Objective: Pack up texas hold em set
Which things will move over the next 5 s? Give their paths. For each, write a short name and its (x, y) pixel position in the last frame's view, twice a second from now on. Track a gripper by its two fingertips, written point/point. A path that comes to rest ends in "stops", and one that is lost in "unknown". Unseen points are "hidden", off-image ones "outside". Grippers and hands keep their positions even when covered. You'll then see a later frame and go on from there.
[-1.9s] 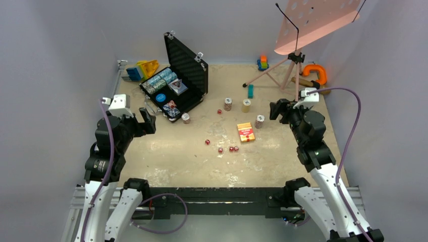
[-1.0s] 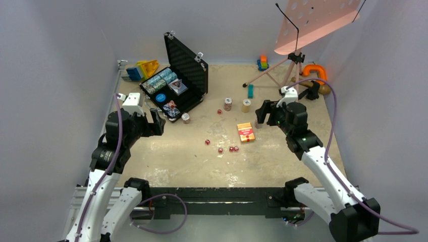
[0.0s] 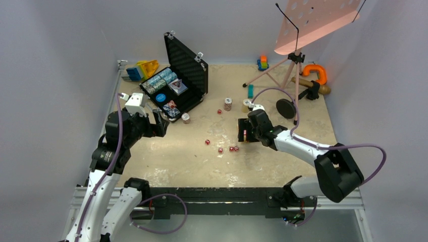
red and yellow card box: (246, 132) (246, 132) hidden (236, 128) (213, 128) (204, 132) (199, 135) (186, 118) (175, 106) (166, 99) (158, 92)
robot's left gripper: (150, 119)/(169, 121) (151, 119)/(169, 121) (152, 119)/(171, 122) (165, 119)/(180, 125) (184, 121)/(193, 127) (191, 129)/(197, 130) (196, 133)/(200, 133) (194, 128)/(195, 129) (161, 99)/(164, 99) (150, 83)/(153, 83) (155, 85)/(157, 86)
robot's right gripper: (239, 136)/(254, 135) (241, 137)/(256, 136) (241, 137)/(253, 136) (235, 135)/(247, 132) (214, 138)/(225, 128) (206, 144)/(216, 132) (202, 146)/(211, 134) (201, 142)/(216, 127) (215, 136)/(233, 122) (218, 140)/(236, 125) (217, 142)/(234, 128)

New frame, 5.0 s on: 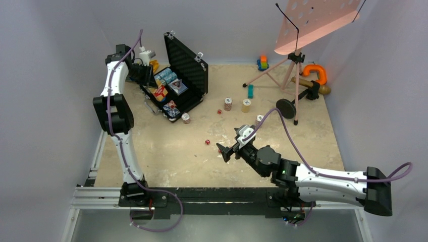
robot's left gripper: (156, 86)/(158, 86) (157, 87)/(159, 88) (157, 88)/(159, 89) (153, 88)/(160, 90) (146, 81)/(157, 85) (152, 83)/(161, 86) (156, 87)/(164, 90) (159, 88)/(167, 93) (157, 80)/(167, 84) (155, 75)/(168, 76) (145, 101)/(160, 101)
robot's right gripper: (217, 143)/(234, 128) (216, 144)/(232, 130) (216, 144)/(232, 130) (216, 144)/(232, 130) (213, 145)/(229, 130) (213, 144)/(229, 130) (213, 143)/(230, 129) (215, 143)/(231, 130) (215, 143)/(232, 130) (226, 133)/(245, 125) (249, 117)/(267, 116)

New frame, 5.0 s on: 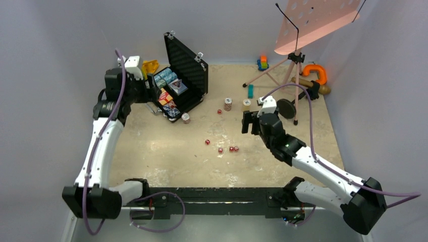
purple poker chip stack: hidden (259, 122) (259, 122) (258, 121) (245, 117) (224, 125) (210, 129) (210, 128) (201, 118) (190, 104) (186, 97)
robot's left gripper: (146, 91)/(161, 91) (147, 115)/(162, 115) (149, 115)/(164, 115) (151, 115)/(165, 115) (172, 116)/(182, 121) (197, 126)/(204, 134) (204, 127)/(211, 136) (209, 131)/(212, 136) (205, 133)/(209, 139) (186, 103)/(191, 108) (179, 94)/(183, 99)
robot's right gripper: (243, 120)/(262, 117) (252, 119)/(268, 119) (254, 120)/(267, 120) (255, 119)/(262, 119) (246, 114)/(252, 114) (214, 130)/(218, 129) (210, 131)/(213, 130) (210, 130)/(213, 129) (212, 127)/(219, 124) (225, 121)/(233, 118) (228, 126)/(237, 121)

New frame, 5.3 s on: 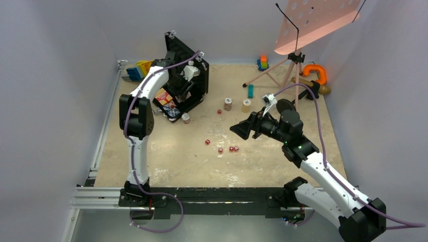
robot's left gripper: (181, 96)/(185, 100) (181, 96)/(185, 101) (178, 96)/(182, 100) (176, 96)/(182, 100) (177, 93)/(183, 99) (182, 93)/(186, 96) (184, 88)/(188, 91) (184, 88)/(186, 90) (182, 91)/(184, 93) (179, 93)/(181, 95) (174, 80)/(182, 86)

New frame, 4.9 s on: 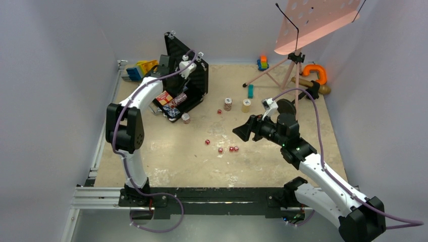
red and white poker chip stack: (186, 118) (186, 118) (186, 118) (186, 118) (186, 118) (186, 118) (188, 119) (200, 122) (200, 126) (201, 126) (199, 121)
robot's left gripper: (177, 87)/(182, 91) (173, 93)/(183, 99) (184, 114)/(195, 120) (183, 114)/(194, 119) (184, 115)/(192, 119) (182, 116)/(191, 120) (184, 117)/(190, 120) (194, 110)/(200, 117) (196, 122)/(201, 131) (195, 120)/(199, 129) (193, 120)/(198, 129)
robot's right gripper: (233, 130)/(244, 126) (234, 131)/(245, 127) (236, 131)/(248, 127) (236, 131)/(248, 127) (236, 131)/(247, 127) (236, 131)/(247, 127) (236, 131)/(248, 127) (225, 131)/(236, 128) (204, 123)/(212, 118) (195, 126)/(204, 122) (192, 125)/(197, 123)

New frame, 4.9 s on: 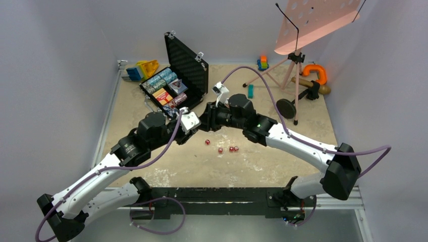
red and white poker chip stack: (200, 125) (197, 110) (188, 102) hidden hidden hidden hidden (187, 95) stops
robot's left gripper: (193, 120)/(198, 129) (169, 114)/(186, 128) (158, 117)/(176, 121) (152, 117)/(172, 120) (152, 117)/(172, 121) (152, 117)/(172, 121) (152, 117)/(171, 121) (152, 117)/(172, 121) (152, 117)/(171, 121) (145, 117)/(165, 121) (139, 115)/(160, 118)
robot's right gripper: (193, 124)/(197, 123) (197, 111)/(204, 108) (185, 103)/(190, 99) (188, 97)/(192, 92) (189, 93)/(194, 88) (186, 92)/(190, 87) (186, 94)/(189, 89) (182, 96)/(189, 87) (181, 96)/(188, 87) (178, 93)/(188, 83) (206, 98)/(219, 90)

